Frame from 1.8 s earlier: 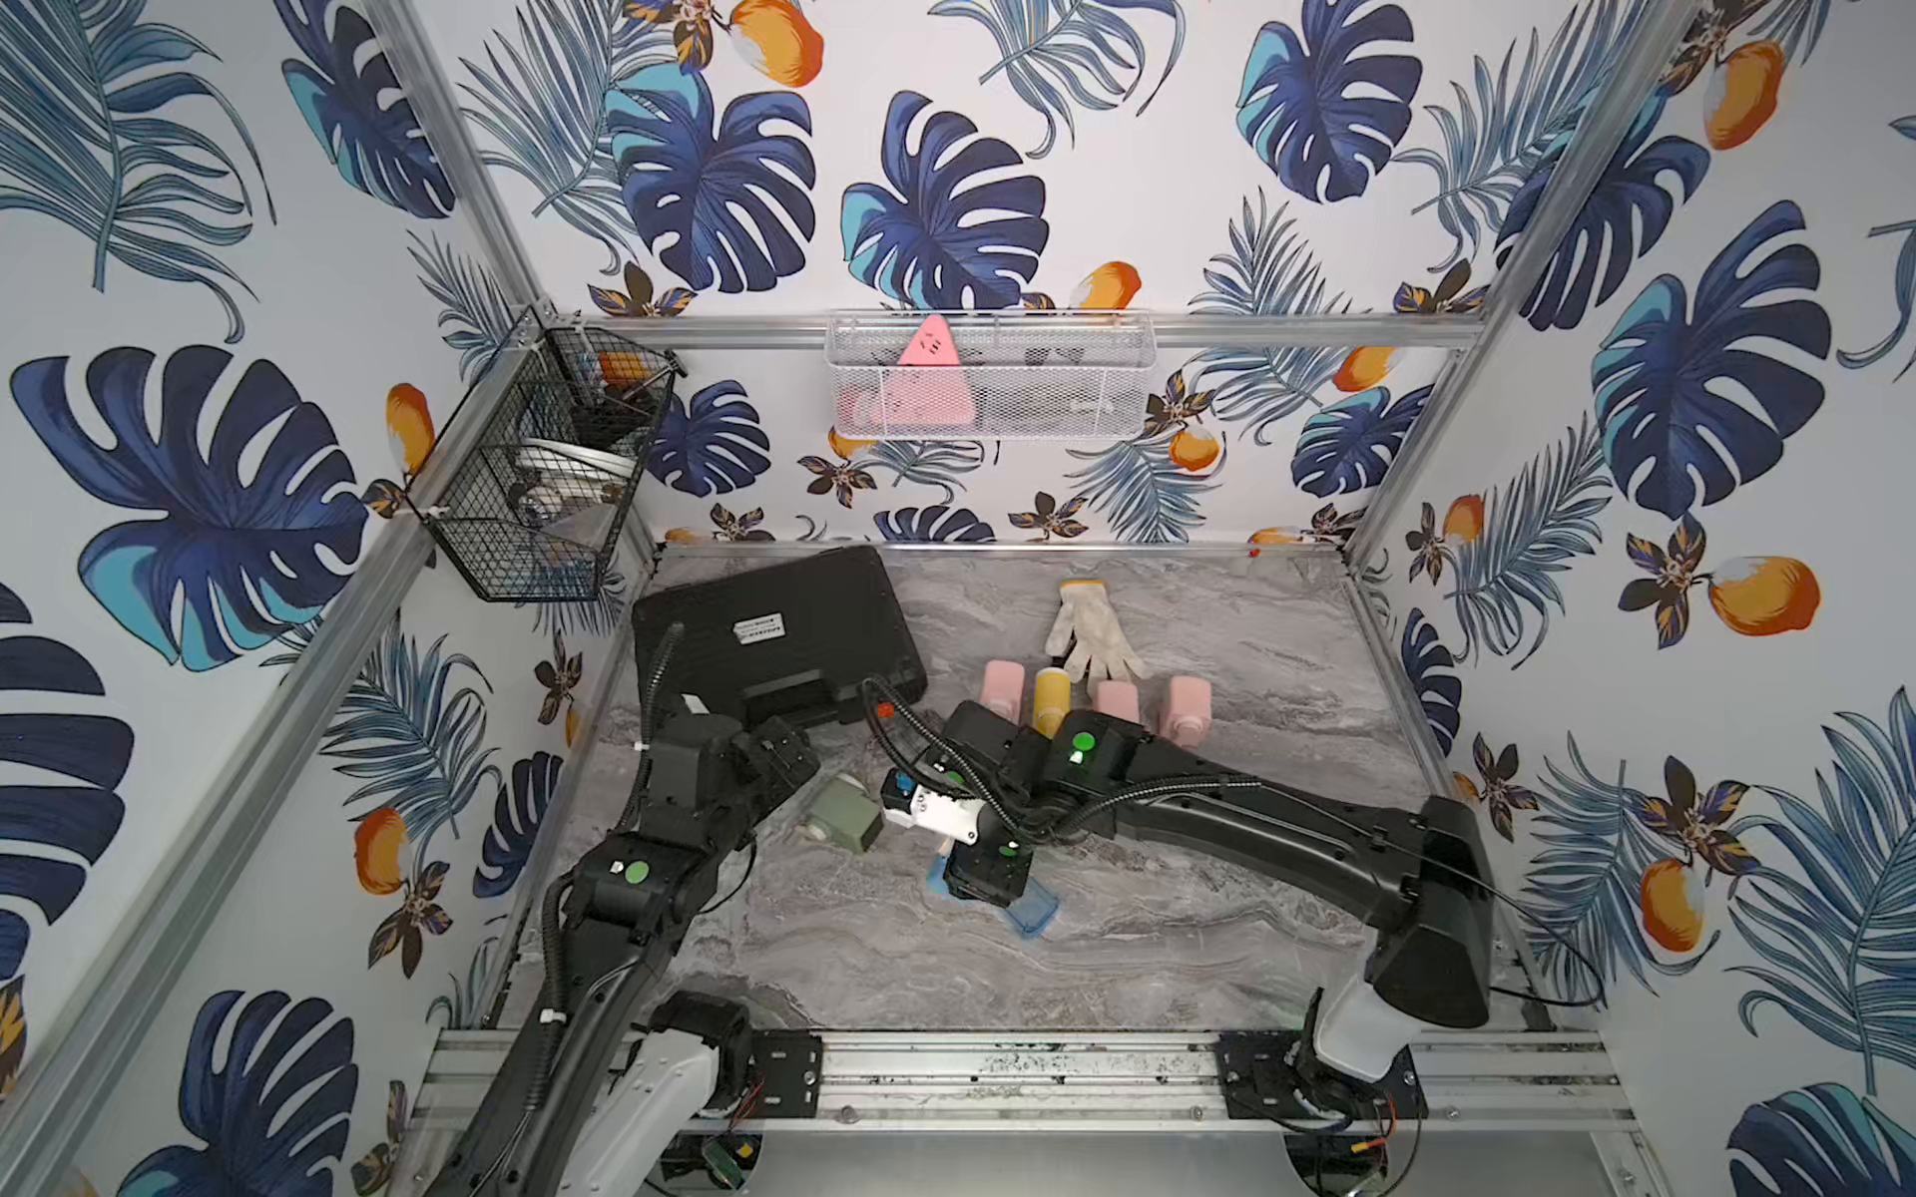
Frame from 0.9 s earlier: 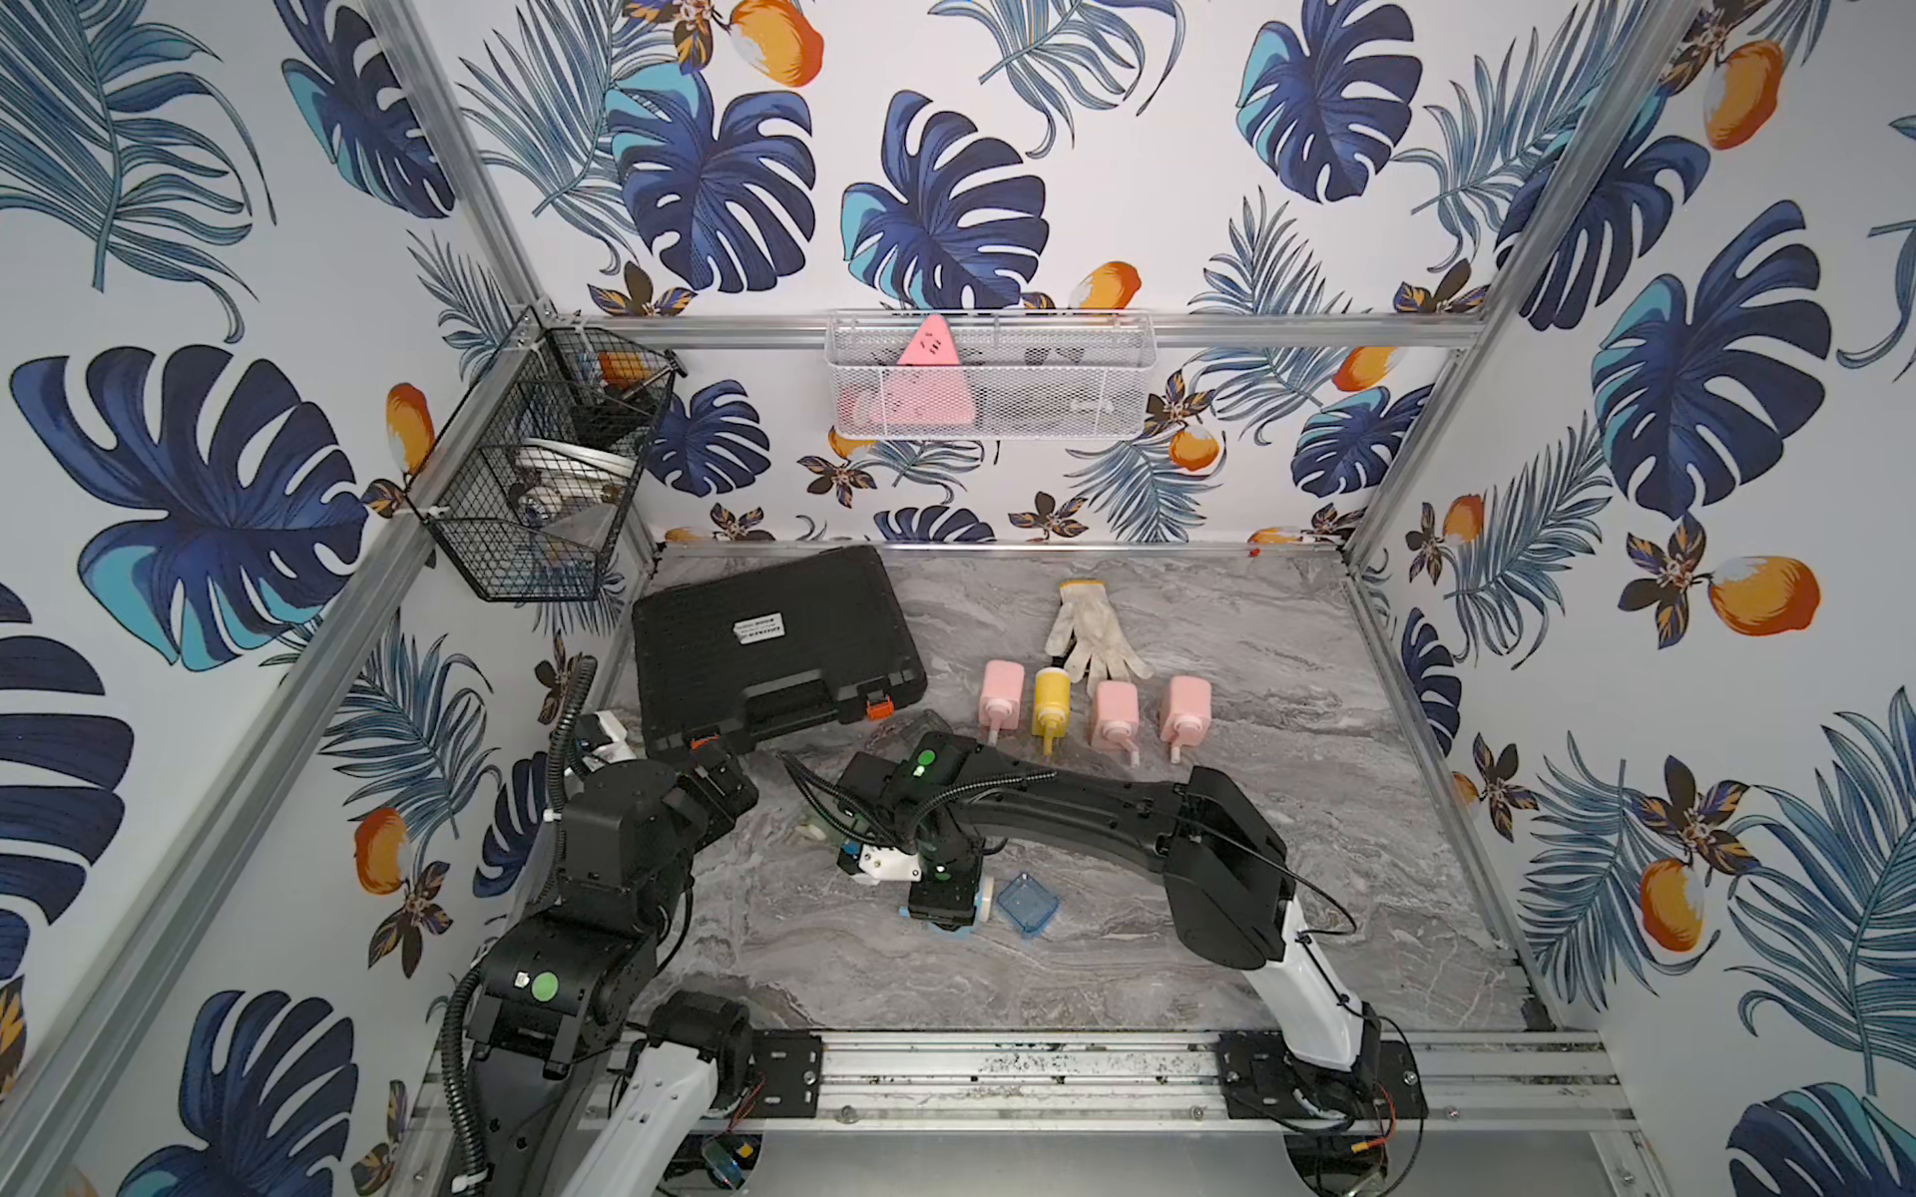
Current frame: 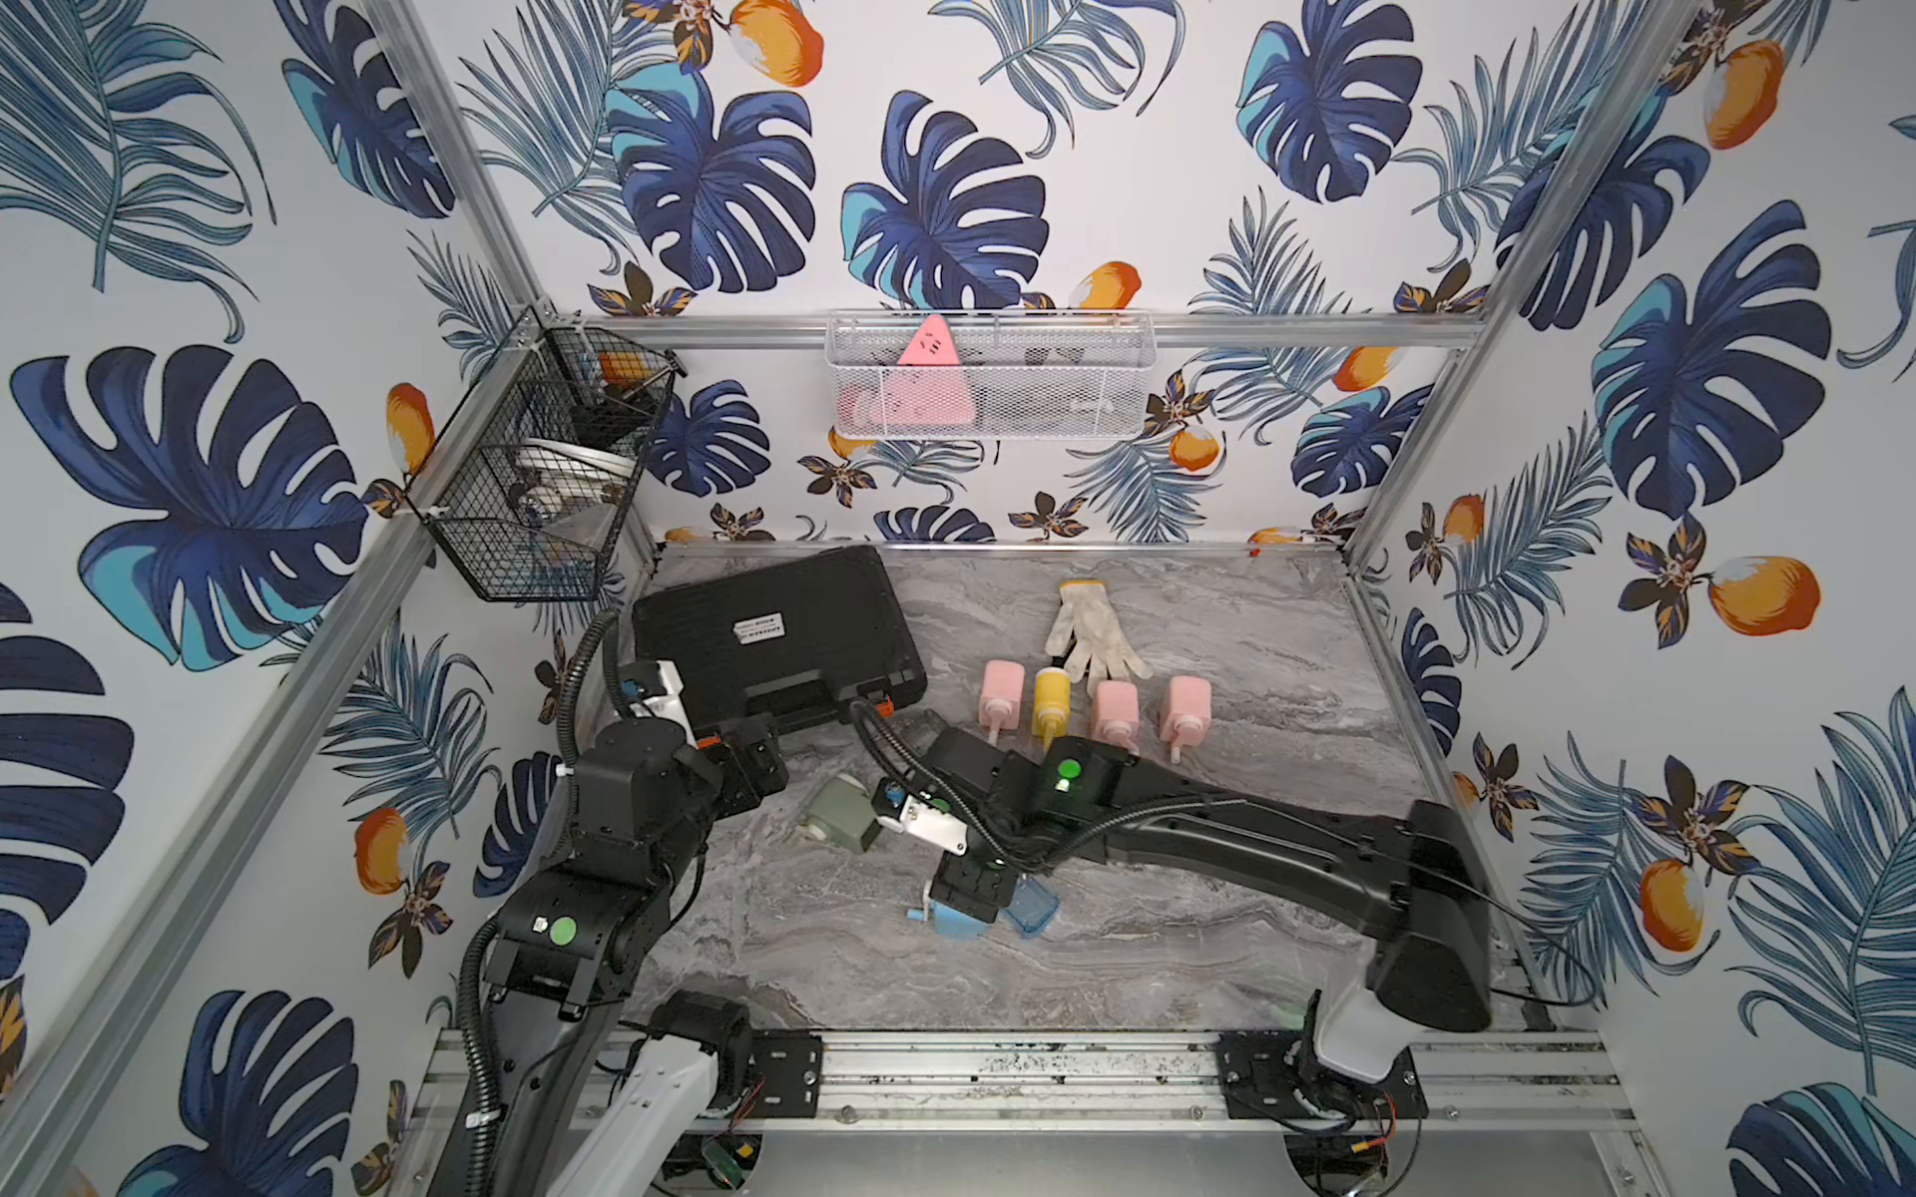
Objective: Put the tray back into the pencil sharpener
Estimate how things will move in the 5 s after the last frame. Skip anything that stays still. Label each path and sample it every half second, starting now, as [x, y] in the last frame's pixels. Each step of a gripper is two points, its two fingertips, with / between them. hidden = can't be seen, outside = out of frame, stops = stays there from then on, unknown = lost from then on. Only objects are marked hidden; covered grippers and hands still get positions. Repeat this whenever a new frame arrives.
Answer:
translucent blue tray: [1027, 904] [1027, 904] [1027, 904] [1027, 904] [1027, 904] [1036, 906] [1045, 908] [1054, 910] [1061, 925] stops
robot's left gripper: [689, 745]/[773, 719] [796, 694]/[864, 718] [914, 780]/[943, 860] [963, 828]/[961, 915] [971, 837]/[967, 919] [964, 854]/[960, 926] [963, 868]/[959, 928] [975, 872]/[970, 928] [996, 885]/[990, 941] [996, 874]/[987, 945] [962, 874]/[956, 931]
robot's right gripper: [946, 894]/[971, 822] [1063, 853]/[1120, 856] [1080, 904]/[1115, 926] [1060, 912]/[1083, 934] [1045, 905]/[1062, 924] [1044, 919]/[1054, 929] [1050, 921]/[1057, 927] [1071, 921]/[1078, 926] [1087, 937]/[1094, 940] [1072, 934]/[1089, 940] [1060, 931]/[1076, 938]

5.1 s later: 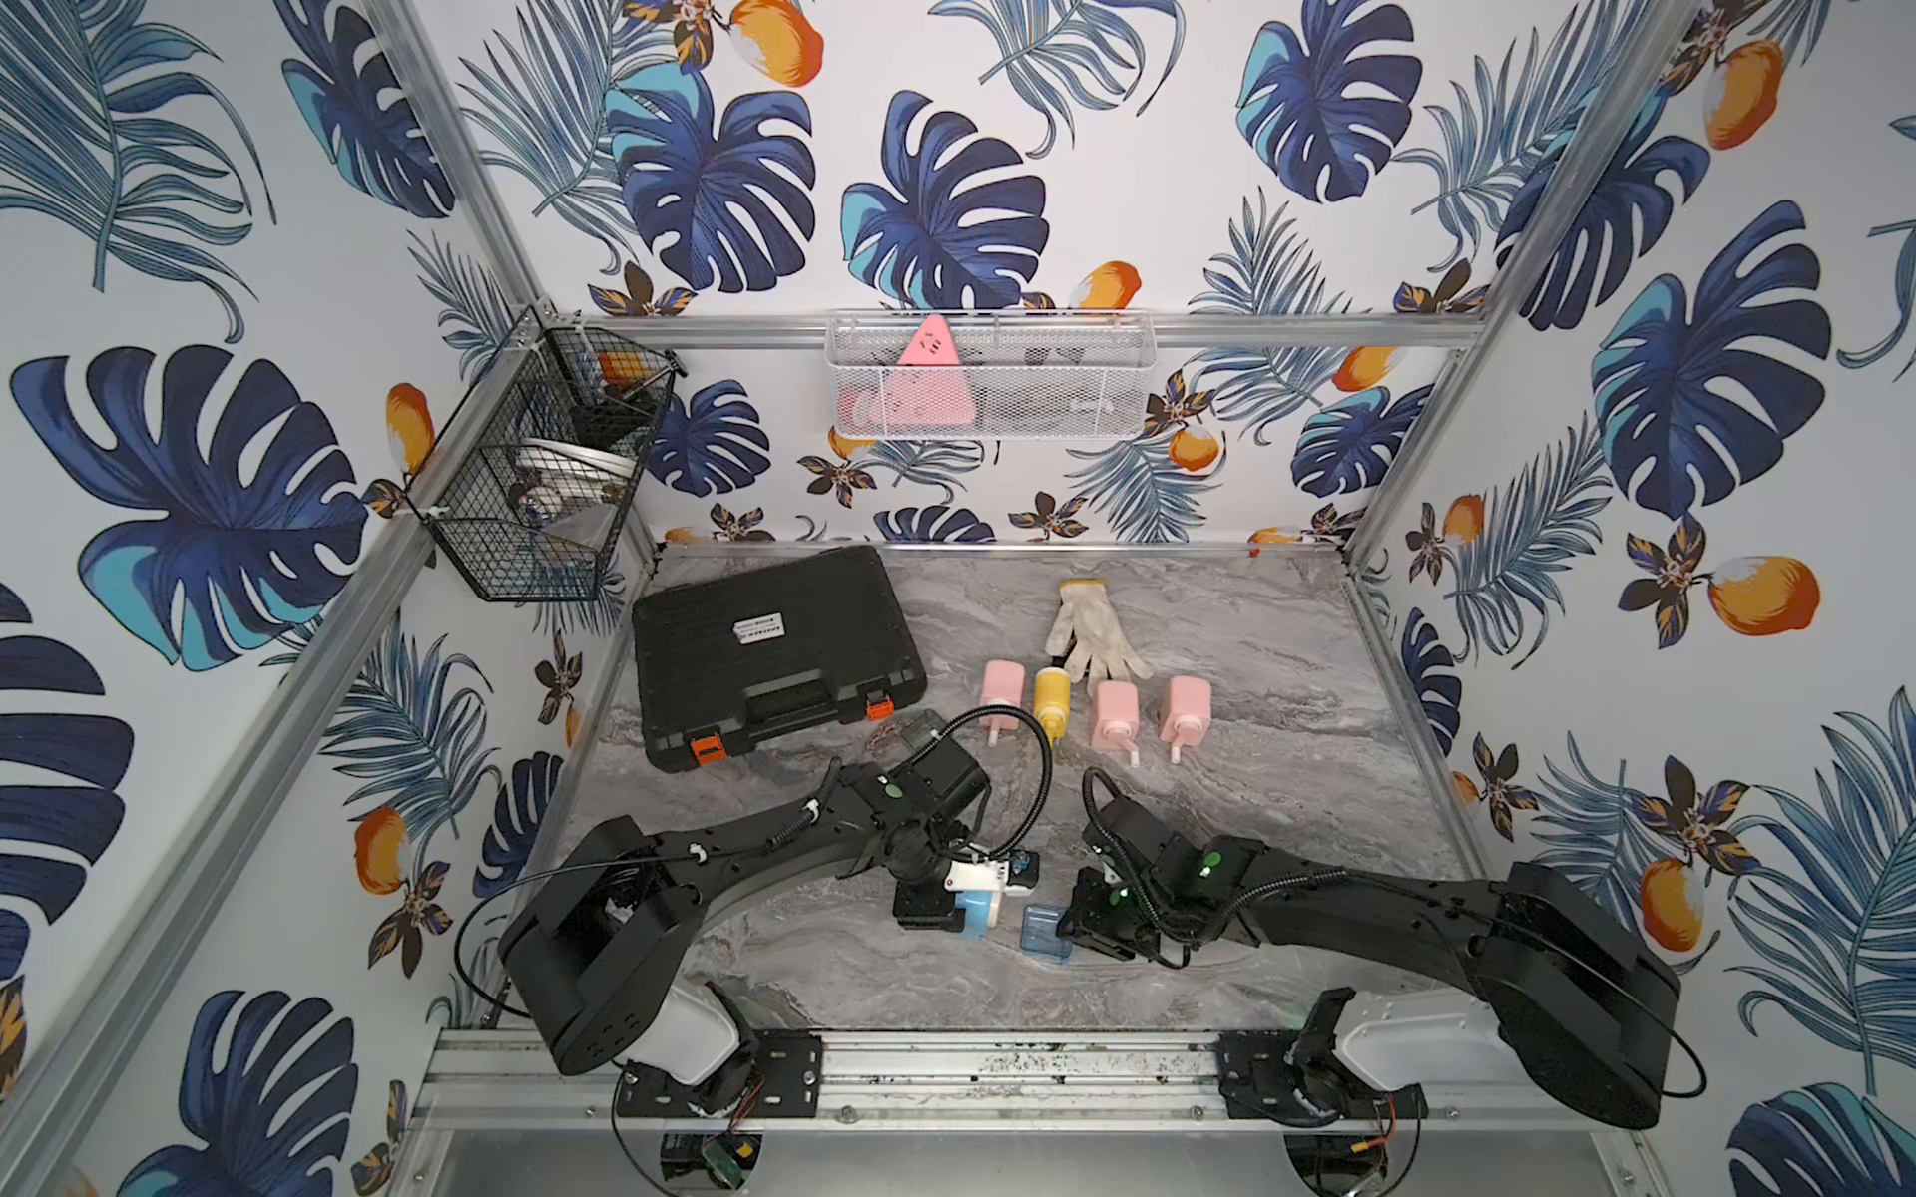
blue pencil sharpener: [964, 904] [967, 907] [977, 908] [981, 910] [985, 910] [985, 910] [985, 910] [1006, 868] [992, 757] [955, 693] [949, 691]
translucent blue tray: [1045, 931] [1030, 928] [1017, 922] [1014, 922] [1015, 920] [1006, 916] [1006, 916] [1021, 871] [1027, 799] hidden hidden
robot's left gripper: [962, 876]/[957, 928] [967, 879]/[960, 930] [978, 882]/[970, 933] [981, 882]/[972, 933] [982, 882]/[974, 933] [983, 884]/[974, 935] [982, 881]/[975, 932] [995, 841]/[999, 893] [965, 745]/[999, 783] [914, 654]/[959, 665] [930, 660]/[972, 668]
robot's right gripper: [1057, 930]/[1073, 938] [1042, 926]/[1057, 934] [1026, 921]/[1039, 930] [1029, 914]/[1049, 927] [1046, 933]/[1054, 938] [1011, 927]/[1017, 932] [1025, 916]/[1041, 929] [1104, 881]/[1127, 896] [1122, 886]/[1147, 900] [1127, 876]/[1152, 890] [1132, 875]/[1158, 887]

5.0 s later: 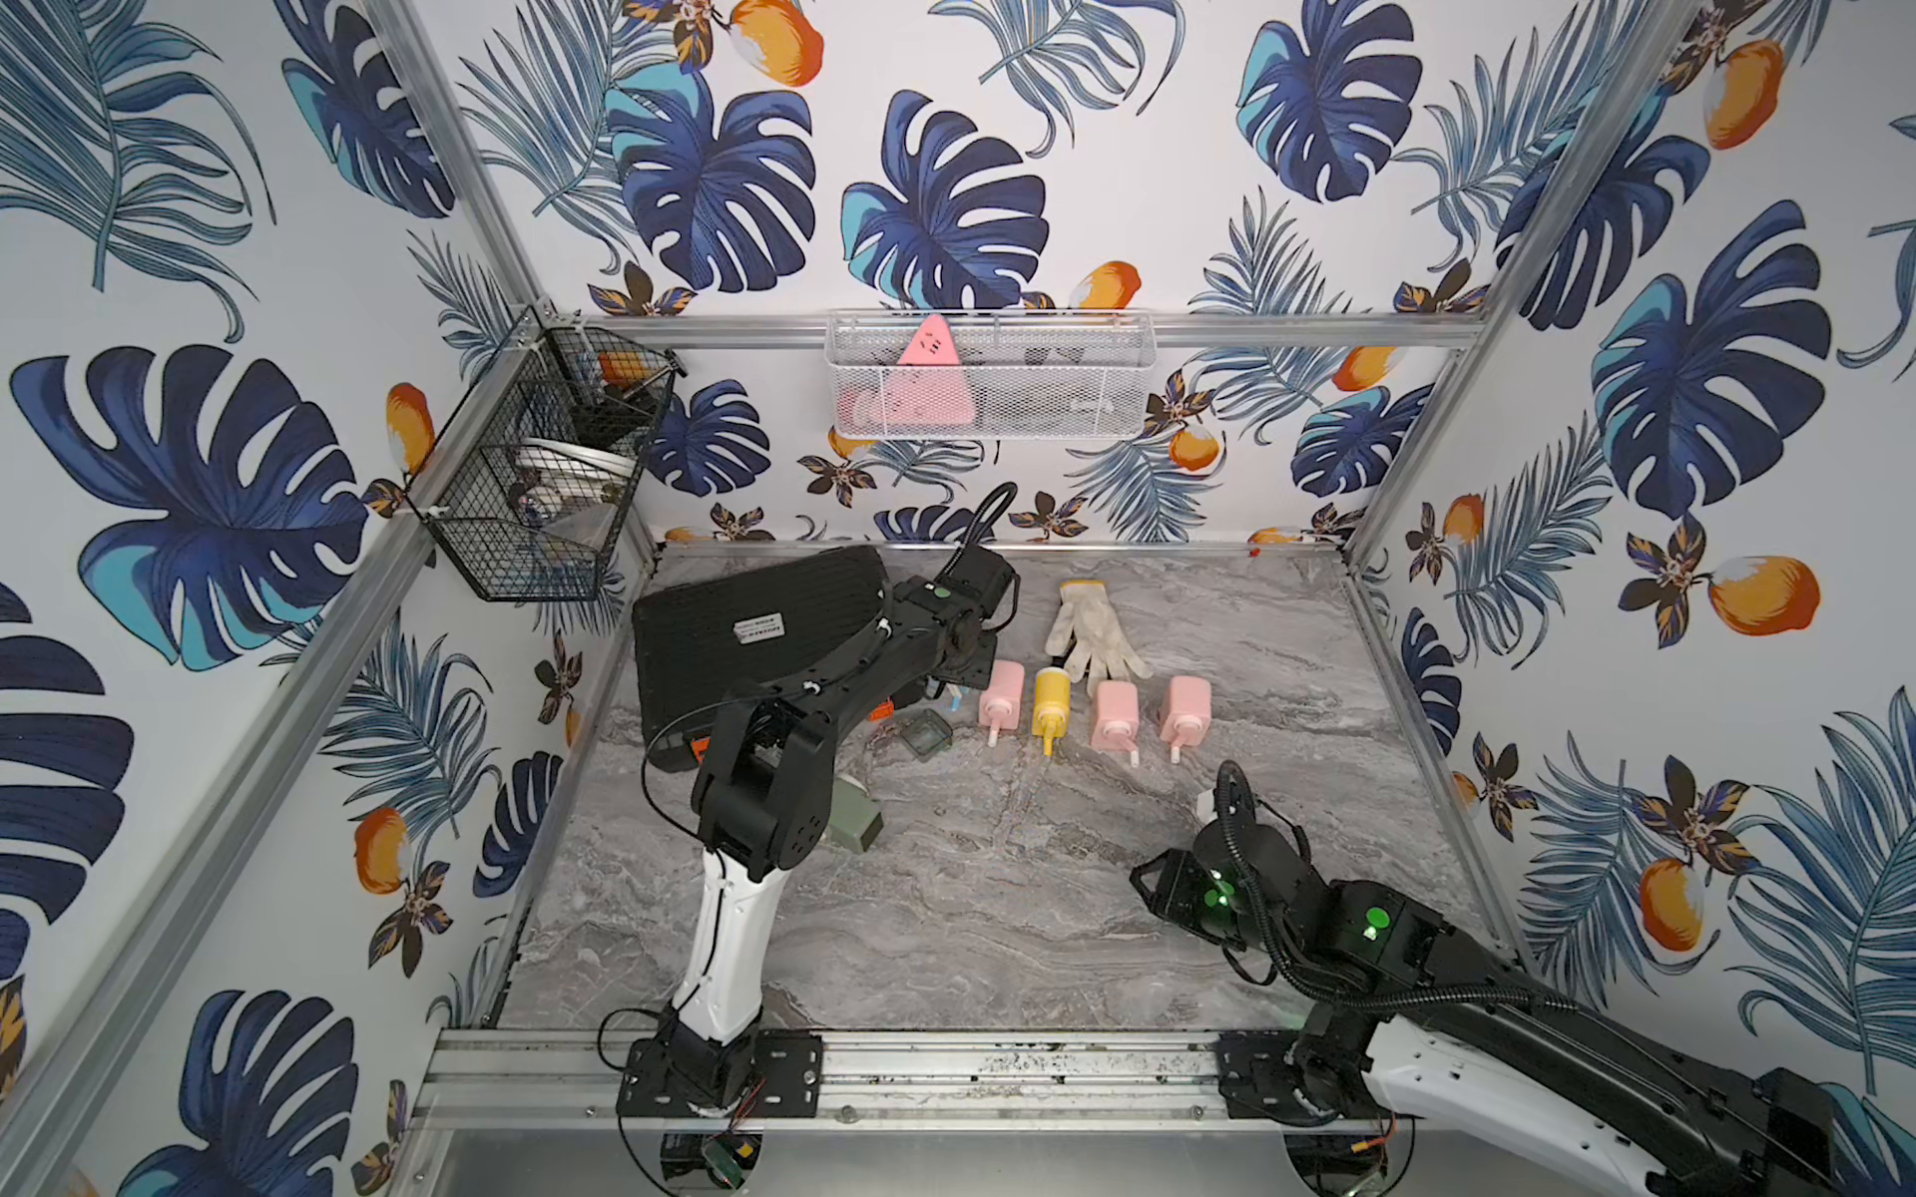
robot's left gripper: [930, 660]/[972, 668] [926, 688]/[967, 698] [907, 701]/[950, 711] [924, 689]/[965, 698] [923, 695]/[964, 704] [922, 695]/[966, 705] [916, 689]/[967, 700] [862, 662]/[914, 663] [767, 717]/[806, 701] [744, 748]/[787, 729] [741, 745]/[784, 727]
robot's right gripper: [1132, 875]/[1158, 887] [1134, 873]/[1159, 885] [1134, 873]/[1159, 886] [1134, 873]/[1159, 885] [1133, 874]/[1158, 886] [1132, 873]/[1158, 885] [1129, 871]/[1157, 884] [1076, 834]/[1106, 831] [955, 792]/[976, 776] [911, 787]/[932, 765] [910, 779]/[930, 757]

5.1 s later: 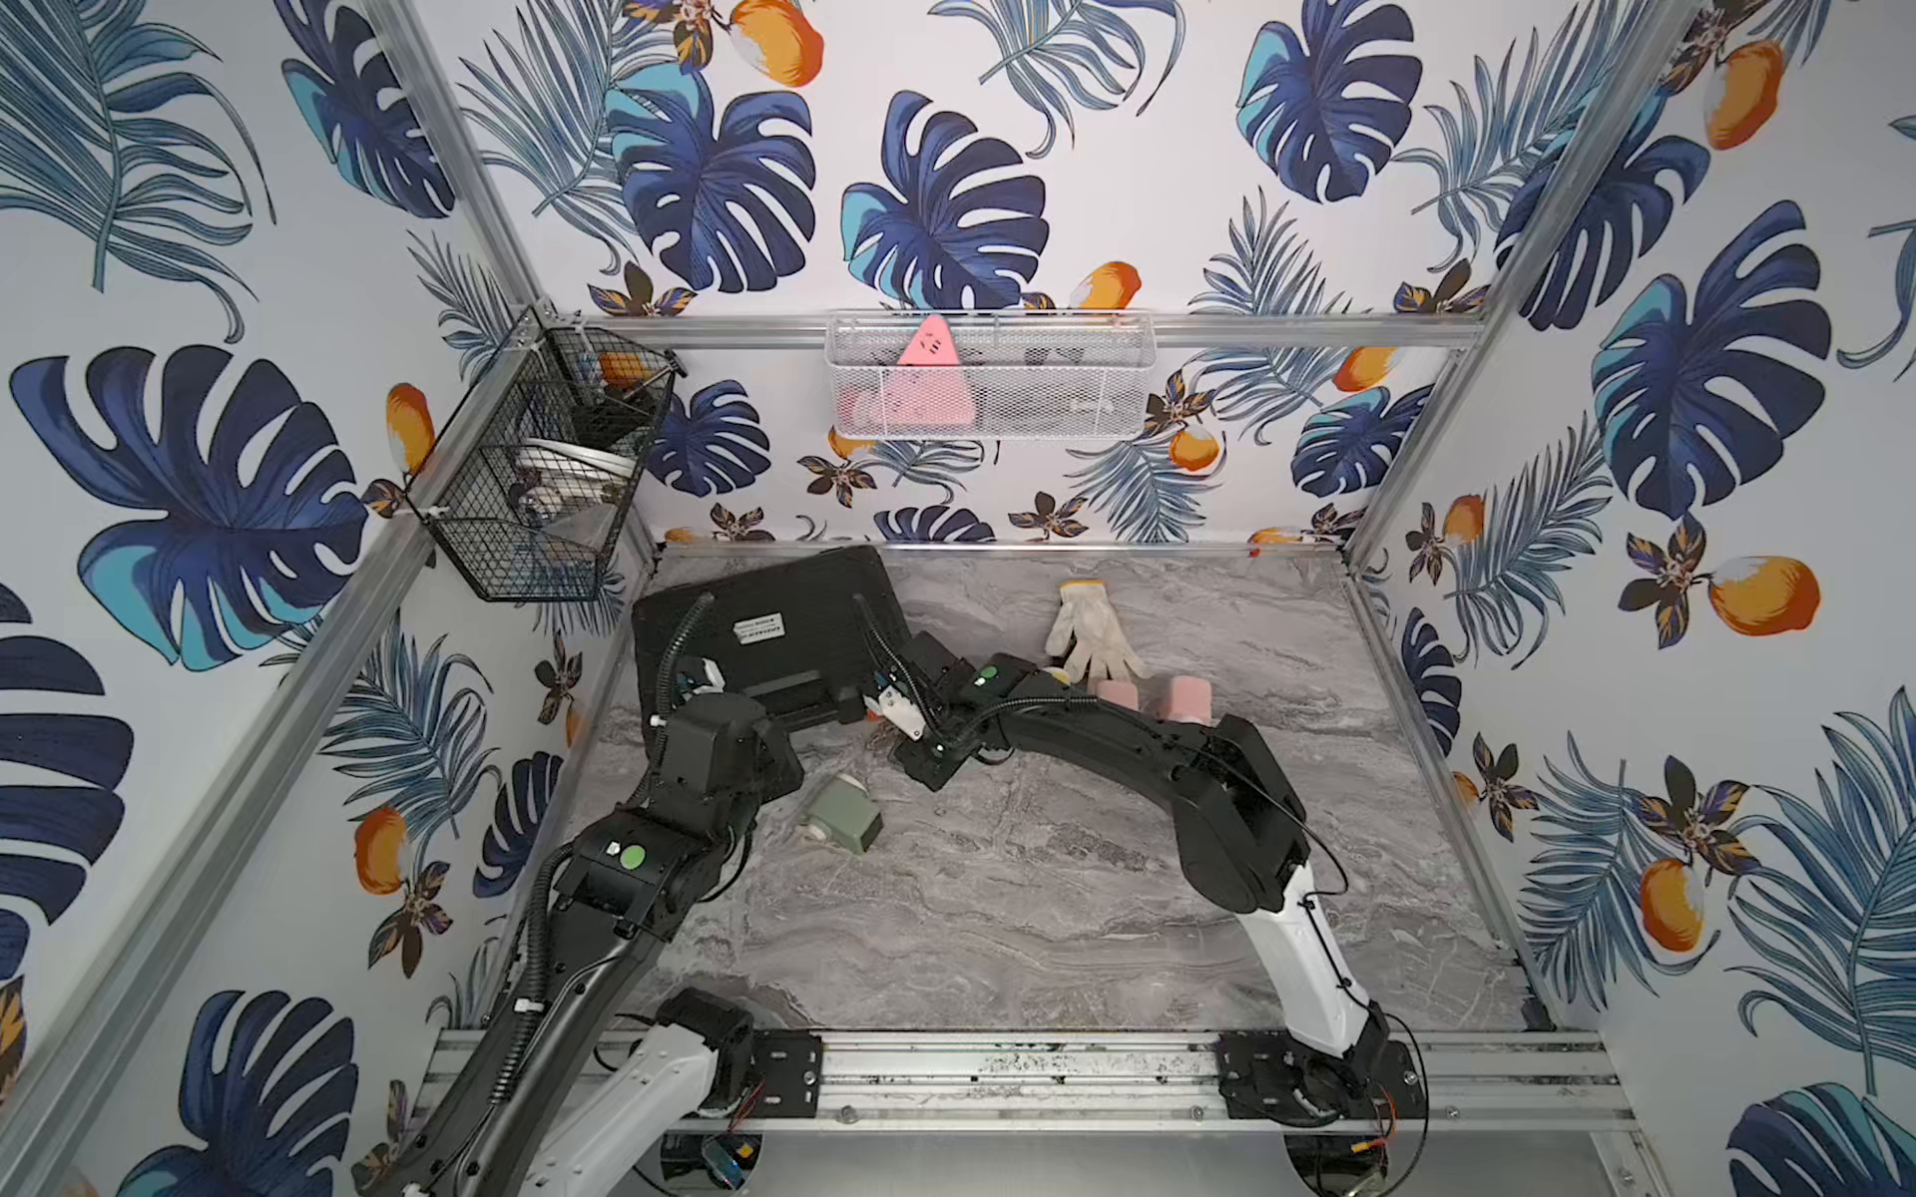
robot's left gripper: [741, 745]/[784, 727] [727, 755]/[768, 735] [726, 755]/[766, 734] [726, 752]/[764, 733] [729, 752]/[765, 733] [734, 757]/[770, 738] [748, 762]/[782, 742] [751, 769]/[786, 749] [753, 782]/[790, 760] [735, 811]/[769, 784] [717, 827]/[751, 798]
robot's right gripper: [908, 774]/[928, 751] [892, 769]/[911, 747] [899, 772]/[909, 760] [905, 772]/[907, 769] [908, 795]/[909, 794] [982, 815]/[983, 814] [1076, 879]/[1078, 879] [1068, 892]/[1094, 893] [959, 884]/[1010, 859] [869, 857]/[914, 812] [852, 853]/[883, 817]

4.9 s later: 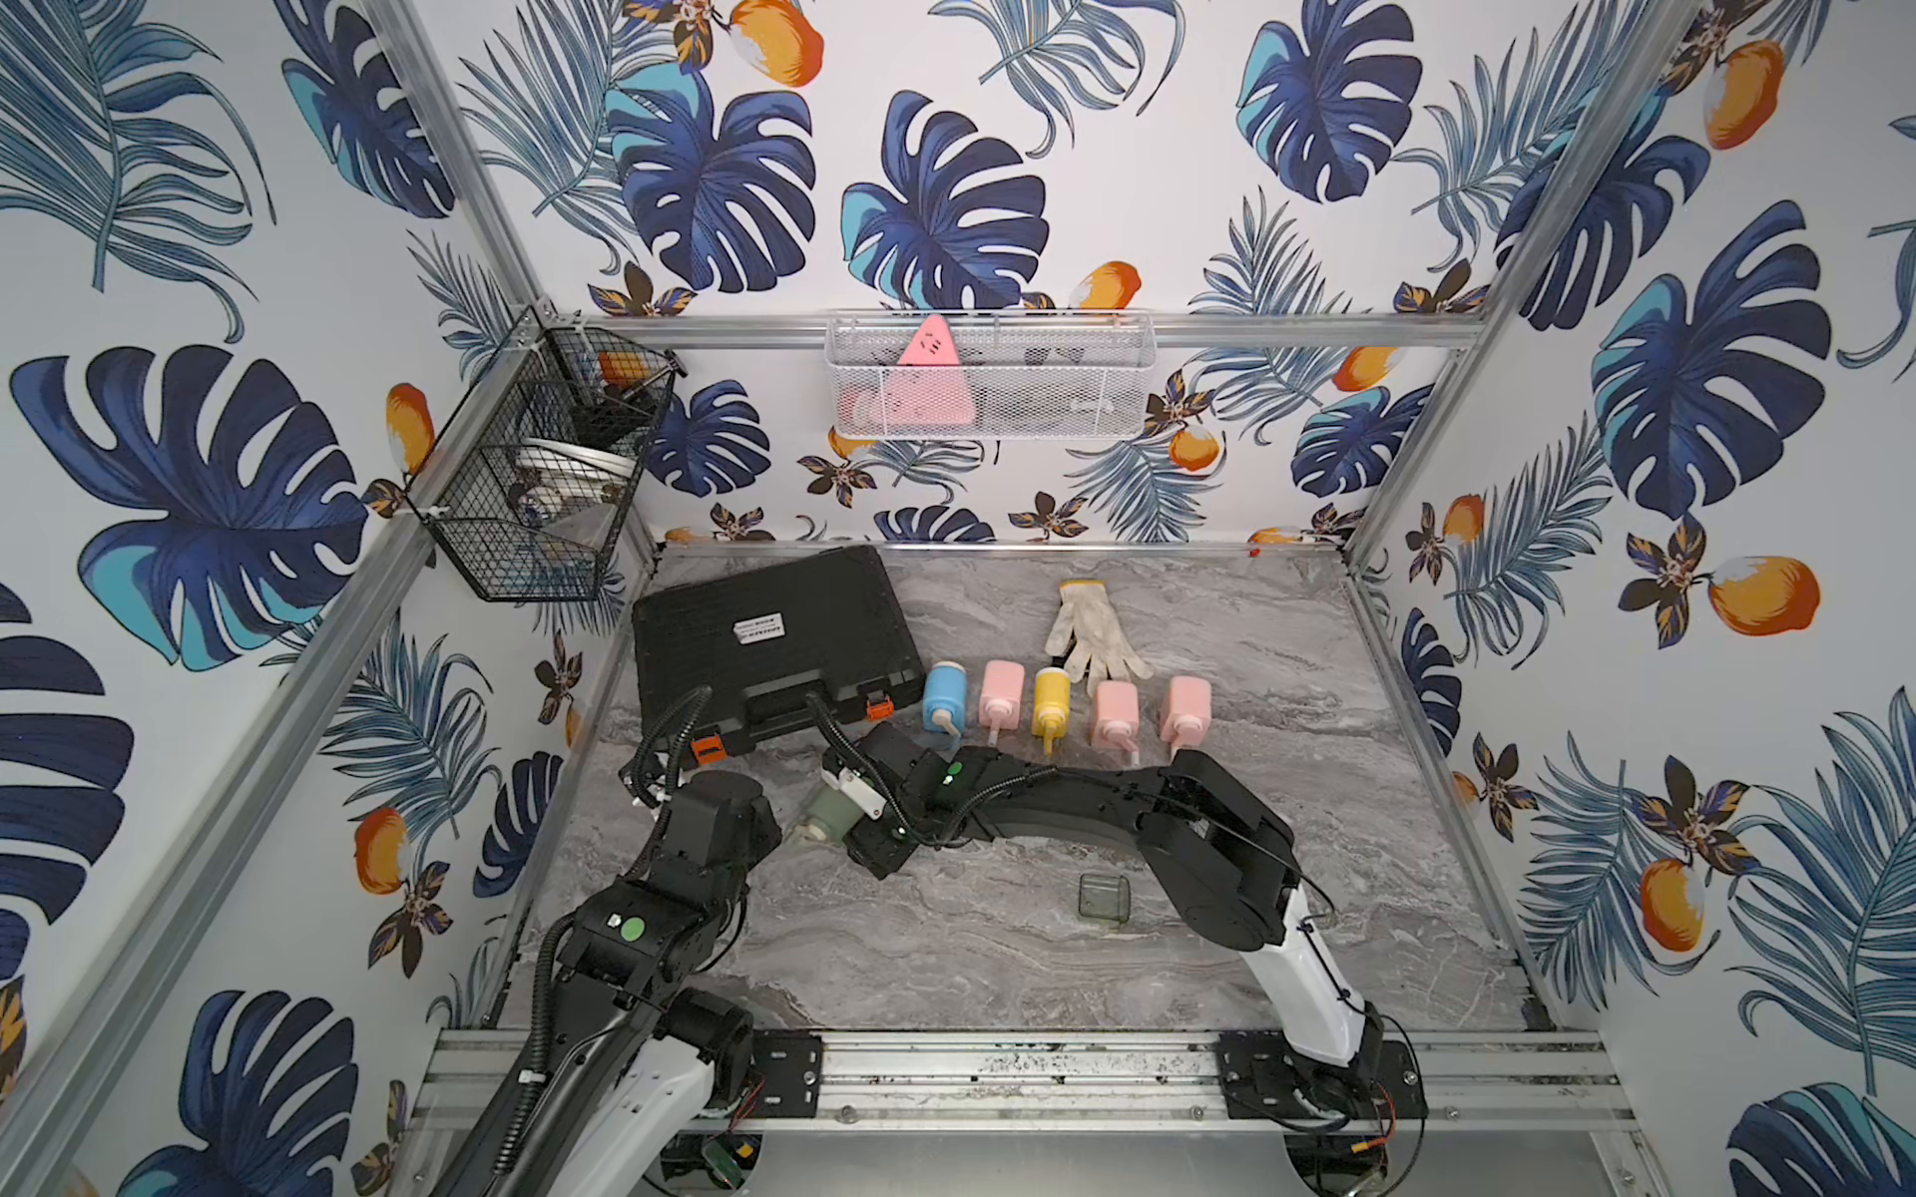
green pencil sharpener: [844, 814] [835, 811] [832, 811] [841, 811] [888, 805] [909, 802] [898, 792] [892, 785] [892, 782] [916, 791] [978, 832]
robot's left gripper: [718, 827]/[752, 798] [716, 827]/[750, 798] [715, 826]/[749, 797] [705, 820]/[741, 790] [732, 780]/[799, 758] [841, 779]/[906, 788] [871, 788]/[917, 803] [876, 792]/[908, 805] [875, 786]/[910, 799] [873, 777]/[911, 798] [960, 812]/[982, 860]
robot's right gripper: [852, 854]/[884, 817] [848, 844]/[873, 815] [837, 844]/[864, 811] [845, 844]/[867, 816] [899, 831]/[920, 796] [918, 844]/[938, 801] [896, 835]/[917, 790] [887, 827]/[908, 783] [881, 838]/[931, 753] [978, 818]/[1050, 770] [1095, 857]/[1156, 856]

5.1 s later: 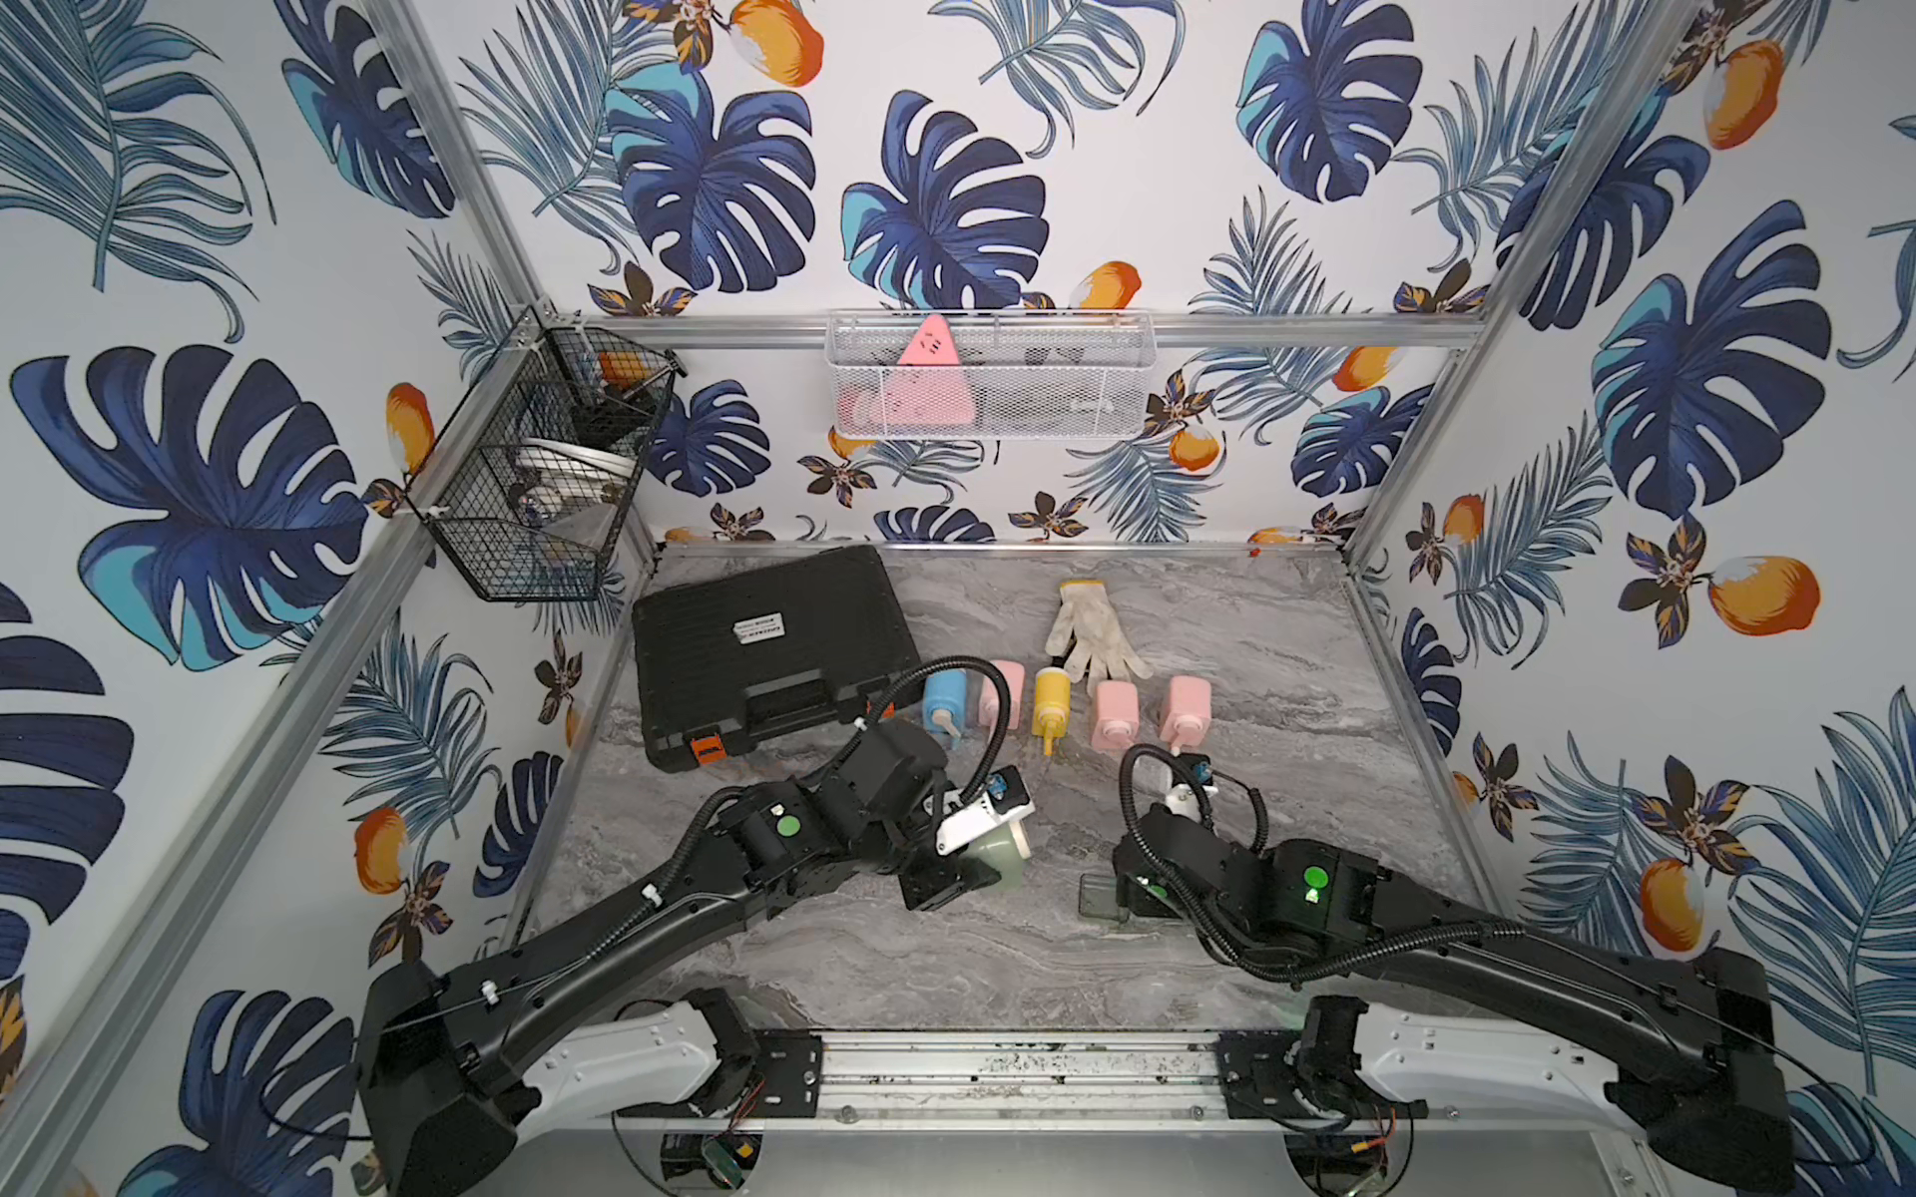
green pencil sharpener: [994, 844] [1042, 895] [1051, 895] [1059, 892] [1064, 892] [1067, 892] [1068, 892] [1066, 892] [1068, 887] hidden hidden
robot's left gripper: [980, 826]/[997, 877] [1035, 873]/[1037, 926] [1042, 876]/[1043, 927] [1048, 866]/[1051, 916] [1056, 865]/[1059, 915] [1058, 865]/[1061, 915] [1060, 865]/[1062, 914] [1060, 865]/[1063, 915] [1060, 863]/[1065, 912] [1049, 830]/[1075, 871] [1035, 818]/[1072, 846]
robot's right gripper: [1117, 855]/[1172, 859] [1154, 874]/[1184, 886] [1134, 882]/[1154, 893] [1118, 893]/[1136, 902] [1102, 891]/[1116, 899] [1105, 866]/[1123, 877] [1116, 888]/[1126, 895] [1092, 894]/[1101, 900] [1100, 880]/[1113, 890] [1187, 838]/[1208, 854] [1207, 841]/[1231, 857]

